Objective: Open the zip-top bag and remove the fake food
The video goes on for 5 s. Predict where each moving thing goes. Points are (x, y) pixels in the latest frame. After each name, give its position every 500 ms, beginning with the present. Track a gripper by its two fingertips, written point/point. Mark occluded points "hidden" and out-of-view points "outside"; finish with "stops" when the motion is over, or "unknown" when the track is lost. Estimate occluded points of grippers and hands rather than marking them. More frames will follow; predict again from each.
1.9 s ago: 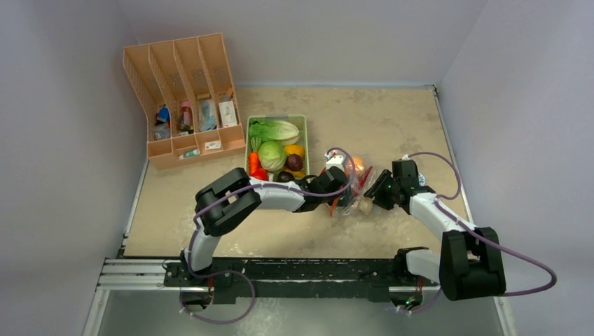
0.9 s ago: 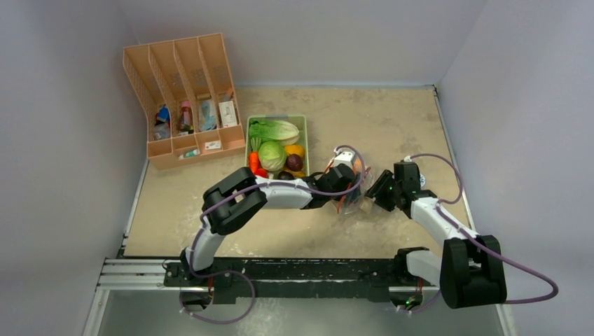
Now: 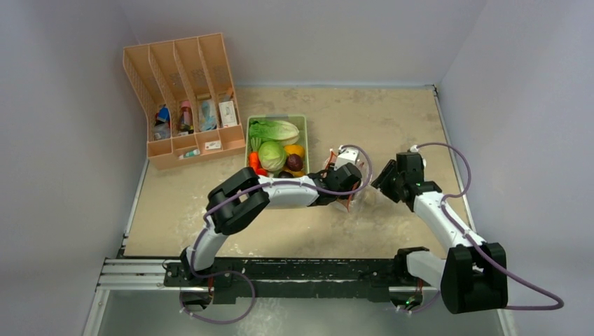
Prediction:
red chili pepper: hidden (355, 186) (355, 188) (354, 191) (350, 194) (347, 195) (346, 194) (342, 198) hidden hidden hidden
white garlic bulb: (360, 197) (367, 198) (368, 199) (368, 201) (368, 202) (367, 203) (367, 201) (368, 202) (369, 205) stops
robot's left gripper: (338, 188)/(350, 192) (339, 191)/(346, 193) (345, 199)/(351, 201) (342, 205)/(349, 207) (340, 206)/(347, 208) (341, 201)/(348, 203) (336, 196)/(343, 198) (332, 205)/(340, 208) (329, 206)/(335, 209) (325, 199)/(332, 202) (315, 200)/(322, 203)
robot's right gripper: (373, 183)/(384, 191) (372, 180)/(383, 186) (366, 187)/(377, 193) (363, 187)/(374, 193) (363, 181)/(374, 187) (353, 184)/(362, 189) (357, 181)/(367, 187) (360, 184)/(370, 190) (361, 187)/(371, 193) (364, 188)/(374, 195) (366, 189)/(377, 197)

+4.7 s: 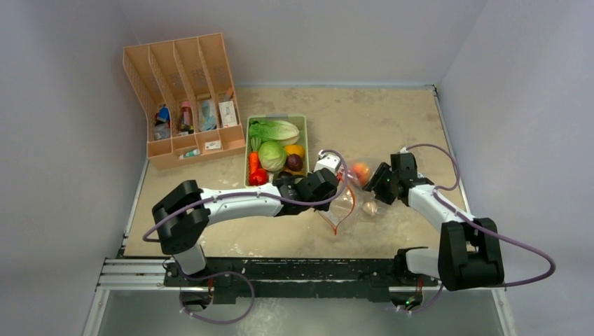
red chili pepper: hidden hidden hidden hidden (300, 167) (296, 169) (292, 167) (290, 165) hidden (285, 167) (284, 168)
robot's left gripper: (322, 197)/(330, 200) (312, 199)/(319, 203) (278, 174)/(286, 176) (282, 175)/(289, 178) (276, 174)/(289, 181) (269, 171)/(279, 176) (264, 176)/(270, 179) (267, 165)/(277, 168) (321, 193)/(329, 197) (328, 193)/(337, 195) (333, 196)/(341, 198)
robot's right gripper: (365, 188)/(376, 195) (366, 189)/(377, 196) (365, 188)/(376, 195) (365, 188)/(376, 195) (365, 188)/(375, 195) (364, 188)/(375, 196) (363, 188)/(374, 195) (363, 188)/(374, 195) (363, 182)/(374, 189) (369, 185)/(380, 192) (377, 194)/(387, 202)

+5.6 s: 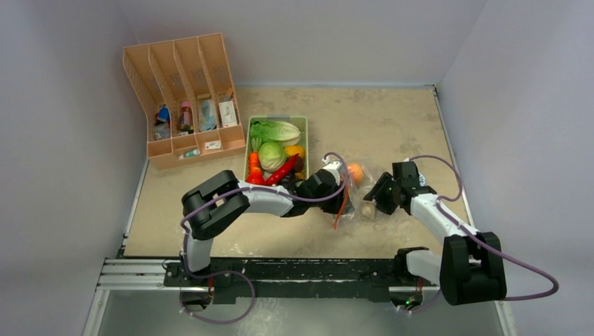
robot's left gripper: (346, 208)/(354, 209) (351, 211)/(359, 211) (334, 205)/(341, 206) (346, 209)/(352, 211) (353, 215)/(360, 216) (364, 205)/(368, 205) (345, 206)/(353, 207) (334, 206)/(346, 207) (336, 203)/(348, 205) (346, 209)/(357, 211) (344, 208)/(354, 208)
robot's right gripper: (365, 198)/(374, 205) (358, 197)/(367, 204) (364, 200)/(373, 208) (366, 202)/(375, 209) (363, 201)/(372, 208) (369, 194)/(379, 203) (371, 191)/(382, 201) (370, 205)/(381, 215) (370, 212)/(379, 222) (355, 206)/(362, 215) (374, 177)/(389, 196)

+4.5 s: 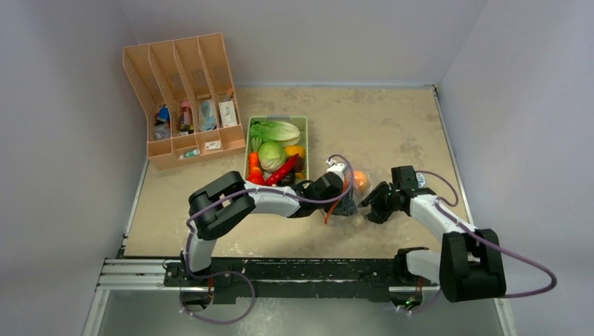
clear zip-top bag with orange zipper: (348, 197) (347, 197) (348, 198) (348, 197) (346, 196) (344, 195) (342, 193) (341, 192) stops
orange peach: (357, 181) (354, 179) (355, 179) (355, 179) (354, 179) (351, 177) (347, 175) (346, 173) stops
white garlic bulb: (360, 217) (363, 216) (362, 215) (359, 213) (354, 209) (353, 205) (351, 202) (349, 200) (346, 200) hidden hidden
robot's left gripper: (345, 209)/(357, 211) (344, 209)/(355, 209) (344, 206)/(354, 206) (344, 205)/(354, 205) (339, 210)/(350, 210) (339, 210)/(351, 211) (335, 205)/(346, 205) (339, 200)/(351, 200) (348, 200)/(357, 200) (332, 196)/(343, 197) (330, 196)/(342, 196)
robot's right gripper: (356, 207)/(363, 216) (372, 179)/(387, 197) (368, 209)/(384, 228) (367, 218)/(381, 236) (362, 216)/(375, 232) (367, 210)/(380, 225) (364, 200)/(379, 213) (360, 199)/(375, 210) (357, 195)/(371, 204) (367, 199)/(382, 210) (357, 195)/(371, 204)

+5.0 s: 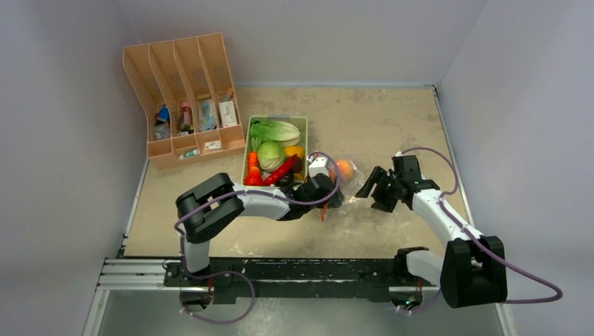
robot's left gripper: (330, 196)/(342, 196) (326, 197)/(340, 197) (328, 194)/(340, 193) (330, 195)/(340, 194) (337, 199)/(349, 199) (336, 201)/(349, 201) (336, 204)/(348, 205) (340, 205)/(353, 205) (341, 204)/(353, 205) (336, 204)/(348, 205) (335, 205)/(348, 206)
robot's right gripper: (357, 195)/(371, 204) (350, 196)/(364, 205) (350, 198)/(363, 207) (350, 199)/(363, 207) (351, 201)/(364, 209) (358, 206)/(372, 214) (359, 213)/(371, 221) (356, 203)/(367, 210) (358, 203)/(371, 210) (354, 216)/(366, 224) (354, 207)/(366, 215)

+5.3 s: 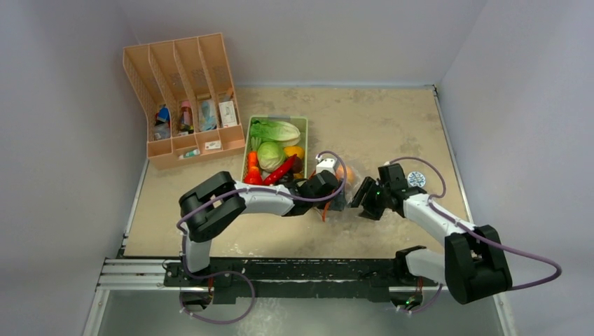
robot's left gripper: (331, 202)/(346, 205) (325, 202)/(338, 204) (318, 201)/(330, 203) (321, 199)/(333, 202) (313, 199)/(324, 202) (315, 197)/(327, 199) (313, 186)/(324, 187) (298, 172)/(309, 172) (285, 175)/(297, 174) (288, 166)/(304, 164) (312, 201)/(320, 203)

